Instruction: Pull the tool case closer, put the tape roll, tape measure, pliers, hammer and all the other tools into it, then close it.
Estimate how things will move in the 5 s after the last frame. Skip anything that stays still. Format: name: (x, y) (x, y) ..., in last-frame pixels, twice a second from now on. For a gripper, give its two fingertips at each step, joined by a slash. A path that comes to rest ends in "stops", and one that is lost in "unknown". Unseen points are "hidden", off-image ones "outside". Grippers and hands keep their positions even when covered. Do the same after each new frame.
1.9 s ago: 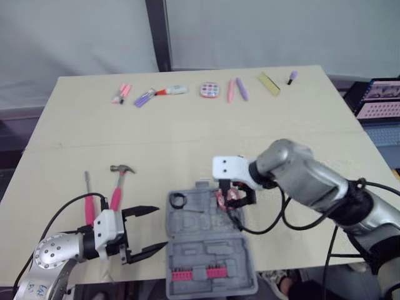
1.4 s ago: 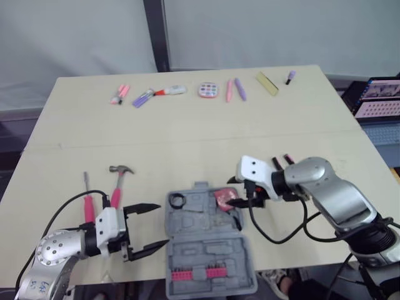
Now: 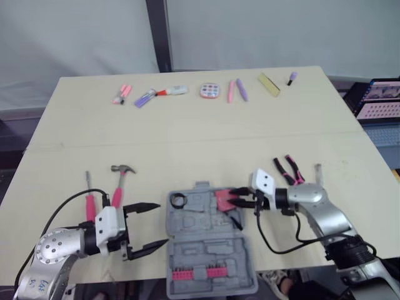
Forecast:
left gripper: (161, 206)/(169, 239) (160, 205)/(169, 238) (160, 204)/(169, 238) (153, 202)/(166, 230) (145, 204)/(163, 228) (138, 214)/(160, 234) (141, 217)/(162, 240) (156, 213)/(171, 244) (165, 211)/(177, 245) (167, 211)/(178, 245) (169, 211)/(180, 246)
right gripper: (229, 192)/(227, 201) (227, 193)/(226, 201) (228, 193)/(226, 202) (245, 194)/(241, 201) (261, 203)/(256, 210) (274, 217)/(262, 228) (281, 217)/(260, 233) (286, 214)/(263, 228) (305, 196)/(280, 207) (316, 185)/(290, 193) (315, 186)/(292, 192)

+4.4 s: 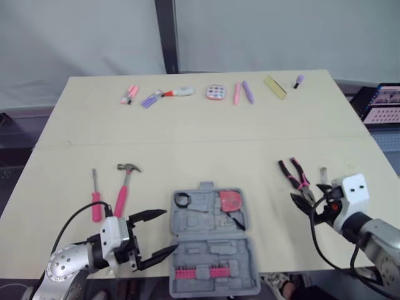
pink and black pliers: (298, 181) (298, 181) (298, 181) (298, 181) (297, 177) (294, 169) (286, 174) (245, 191) (216, 206) (208, 215) (208, 217)
left gripper: (167, 211)/(178, 245) (168, 212)/(179, 246) (171, 209)/(182, 244) (172, 207)/(185, 241) (173, 204)/(186, 237) (173, 201)/(186, 234) (171, 201)/(184, 234) (161, 199)/(174, 231) (151, 201)/(164, 232) (146, 207)/(158, 239) (148, 210)/(158, 244)
right gripper: (316, 184)/(290, 193) (316, 187)/(292, 193) (311, 182)/(290, 189) (312, 186)/(292, 192) (306, 187)/(300, 190) (304, 182)/(298, 185) (297, 185)/(291, 188) (261, 194)/(258, 200) (235, 204)/(234, 210) (228, 212)/(227, 218) (227, 214)/(226, 220)

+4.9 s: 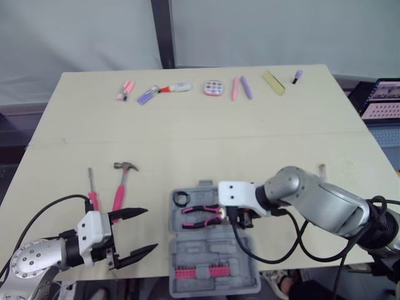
pink and black pliers: (209, 216) (204, 218) (199, 220) (200, 220) (200, 221) (200, 221) (200, 221) (200, 221) (201, 222) (202, 223) (202, 225)
clear tester screwdriver: (324, 182) (324, 182) (324, 182) (324, 182) (324, 182) (323, 182) (323, 182) (323, 183) (323, 186) (322, 189) (320, 192)
left gripper: (148, 210)/(158, 244) (148, 210)/(159, 243) (148, 210)/(159, 243) (148, 209)/(159, 242) (150, 208)/(161, 240) (152, 206)/(164, 238) stops
right gripper: (227, 214)/(227, 219) (223, 216)/(222, 221) (219, 217)/(218, 223) (217, 214)/(217, 229) (212, 209)/(211, 223) (205, 207)/(205, 210) (204, 211)/(204, 214) (203, 211)/(203, 214) (204, 212)/(204, 215) (205, 214)/(205, 217) (205, 216)/(205, 218)

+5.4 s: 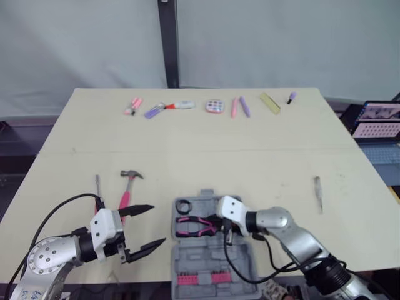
grey tool case: (215, 249) (215, 249) (213, 249) (215, 246) (217, 243) (217, 242) (216, 242) (216, 242) stops
pink tape measure: (231, 208) (230, 207) (229, 204) (231, 203) (233, 202) (233, 202) stops
pink and black pliers: (202, 226) (202, 227) (199, 227) (201, 224) (203, 222) (204, 221) (203, 221) (203, 221) (202, 221) (203, 220) (204, 218)
clear tester screwdriver: (319, 194) (320, 193) (323, 186) (325, 186) stops
black tape roll: (183, 207) (182, 207) (179, 206) (182, 203) (184, 201) (184, 201) (184, 201) (184, 201) (183, 201) (184, 200) (186, 197)
left gripper: (154, 206)/(166, 238) (155, 204)/(167, 235) (157, 197)/(171, 229) (149, 209)/(163, 239) (140, 220)/(156, 249) (143, 229)/(152, 245) (151, 234)/(153, 238) (160, 236)/(161, 238) (170, 239)/(171, 241) (175, 236)/(176, 238) (180, 233)/(180, 235)
right gripper: (205, 217)/(205, 220) (207, 217)/(207, 220) (218, 206)/(218, 209) (245, 222)/(240, 236) (271, 237)/(262, 263) (272, 240)/(267, 256) (264, 239)/(263, 243) (258, 237)/(258, 239) (255, 237)/(255, 239) (251, 235)/(251, 237) (248, 232)/(248, 234)

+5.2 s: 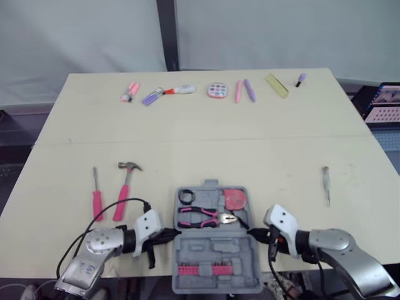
grey tool case: (215, 239) (214, 232) (214, 226) (213, 219) (212, 215) (210, 210) stops
pink tape measure: (235, 199) (234, 194) (232, 189) (231, 183) (229, 179) stops
pink and black pliers: (205, 217) (205, 212) (203, 207) (203, 201) (202, 197) (201, 193) stops
black tape roll: (186, 196) (186, 192) (185, 187) (185, 181) (183, 179) stops
left gripper: (181, 231)/(181, 233) (182, 225)/(182, 227) (181, 221)/(181, 222) (181, 214)/(181, 215) (180, 211)/(180, 212) (180, 204)/(180, 206) (179, 202)/(179, 204) (179, 203)/(179, 204) (179, 205)/(179, 206) (172, 201)/(172, 203) (165, 198)/(165, 200)
right gripper: (247, 231)/(247, 233) (246, 224)/(246, 226) (244, 218)/(244, 220) (242, 212)/(242, 214) (241, 207)/(241, 209) (240, 203)/(240, 205) (239, 202)/(239, 204) (239, 202)/(239, 204) (239, 202)/(239, 204) (243, 203)/(243, 205) (260, 210)/(260, 211)

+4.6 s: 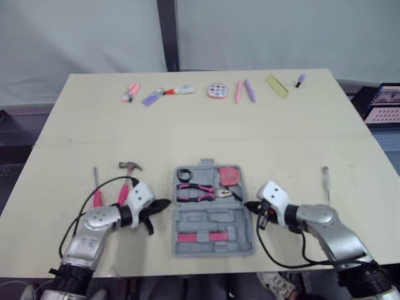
clear tester screwdriver: (326, 185) (325, 184) (326, 185) (326, 185) (325, 184) (322, 182) (322, 182) (322, 182) (321, 182) (317, 179) (308, 174)
left gripper: (171, 201)/(171, 202) (163, 197)/(163, 199) (129, 208)/(145, 233) (123, 220)/(140, 246) (139, 215)/(152, 245) (167, 202)/(174, 238) (170, 200)/(178, 236) (171, 198)/(181, 234) (172, 197)/(182, 232) (171, 196)/(181, 230) (167, 191)/(177, 224)
right gripper: (244, 203)/(244, 205) (264, 211)/(264, 213) (276, 219)/(264, 241) (275, 223)/(264, 246) (283, 212)/(267, 230) (318, 197)/(294, 202) (325, 188)/(304, 191) (328, 181)/(308, 184) (324, 180)/(307, 182) (315, 181)/(311, 183) (307, 176)/(304, 179)

